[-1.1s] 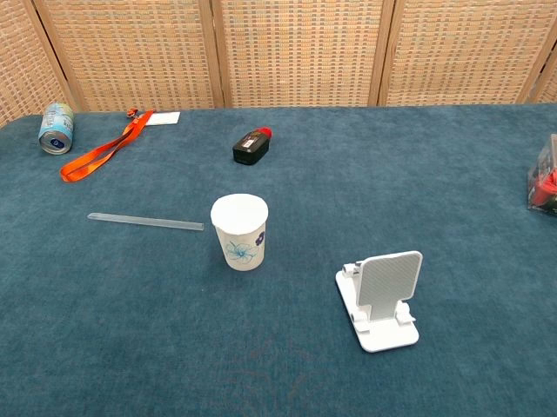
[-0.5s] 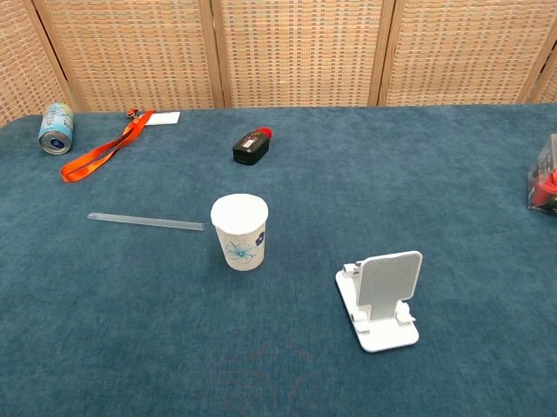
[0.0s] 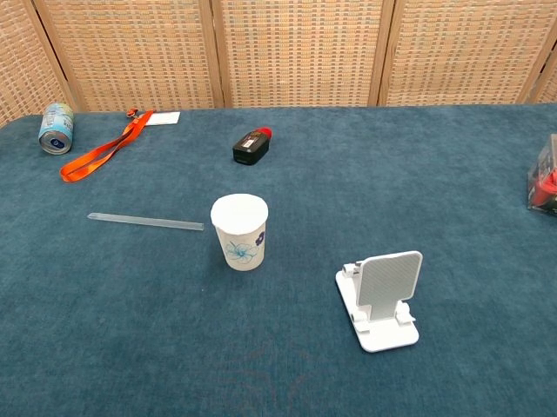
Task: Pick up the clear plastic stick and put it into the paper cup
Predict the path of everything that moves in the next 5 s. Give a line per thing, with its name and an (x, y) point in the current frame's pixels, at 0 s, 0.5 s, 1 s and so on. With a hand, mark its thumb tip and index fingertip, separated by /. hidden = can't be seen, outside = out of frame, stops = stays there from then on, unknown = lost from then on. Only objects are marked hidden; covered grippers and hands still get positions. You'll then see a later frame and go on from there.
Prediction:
clear plastic stick: (145, 222) (145, 222) (145, 222) (145, 222) (145, 222) (145, 222) (142, 221) (151, 174) (195, 129) (254, 105) (261, 143)
five-fingered robot hand: outside (53, 185)/(74, 154) (112, 203)/(126, 186) (148, 217)/(158, 207) (147, 223)/(157, 214) (151, 225)/(159, 217) (151, 227)/(157, 219) (157, 178)/(161, 170) (197, 133)/(200, 122) (255, 110)/(255, 97) (264, 141)/(262, 125)

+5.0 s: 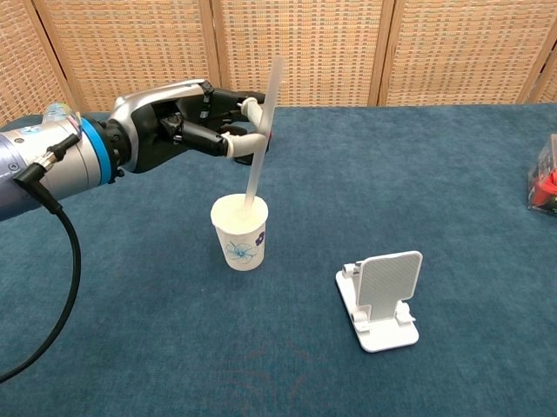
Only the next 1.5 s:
clear plastic stick: (261, 143) (276, 192) (272, 202) (270, 202)
five-fingered robot hand: (264, 141)/(262, 125) (255, 169)/(260, 103) (223, 156)/(228, 74) (58, 166)/(70, 65)

